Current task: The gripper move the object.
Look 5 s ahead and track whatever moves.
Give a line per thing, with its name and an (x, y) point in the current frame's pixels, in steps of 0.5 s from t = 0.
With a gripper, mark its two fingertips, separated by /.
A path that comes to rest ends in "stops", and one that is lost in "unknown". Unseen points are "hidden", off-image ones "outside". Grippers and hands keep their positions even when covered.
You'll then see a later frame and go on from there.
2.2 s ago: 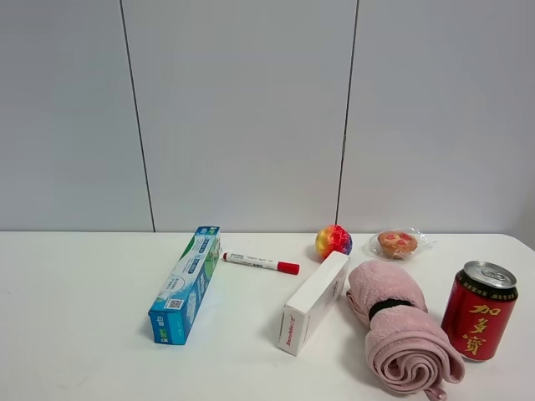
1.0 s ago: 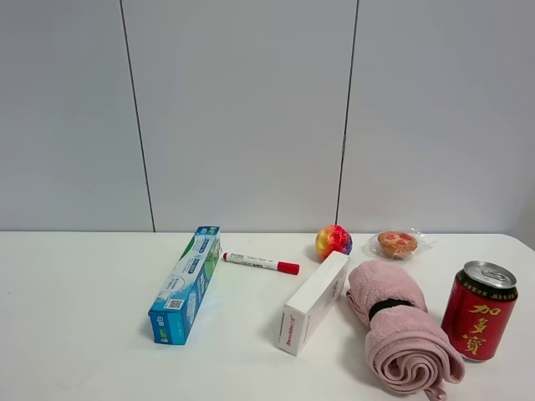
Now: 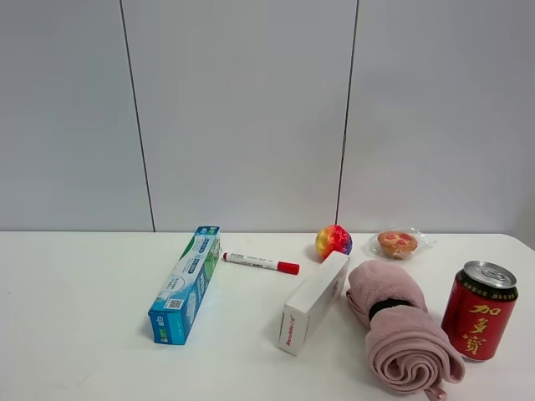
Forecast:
multicolored ball: (334, 242) (334, 242) (334, 242) (334, 242) (334, 242) (334, 242) (334, 242) (327, 243) (328, 181) (280, 169) (216, 182)
black robot gripper: outside (460, 66)/(530, 81) (373, 152)/(432, 161) (320, 173)/(372, 175) (313, 206)/(362, 204) (309, 233)/(356, 231) (309, 246)/(353, 244) (309, 241)/(345, 244) (311, 177)/(348, 181) (262, 172)/(300, 166) (197, 193)/(234, 176)

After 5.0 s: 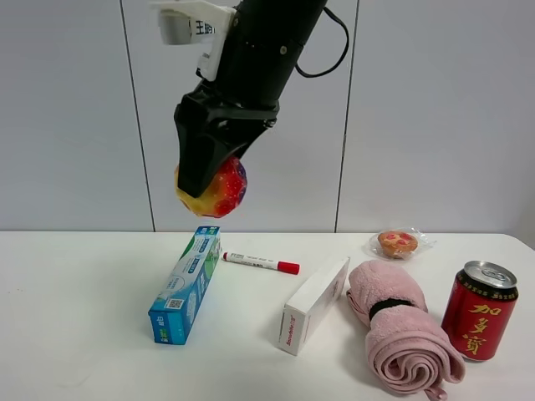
multicolored ball: (211, 183) (213, 240) (228, 252) (243, 263) (257, 275) (259, 282) (261, 284) (260, 278) stops
black robot gripper: (191, 195)/(229, 176) (194, 254)/(228, 241) (209, 263)/(243, 249) (223, 272)/(258, 258) (238, 282)/(273, 267) (241, 289)/(274, 272) (243, 291)/(277, 273) (241, 286)/(277, 266) outside outside outside

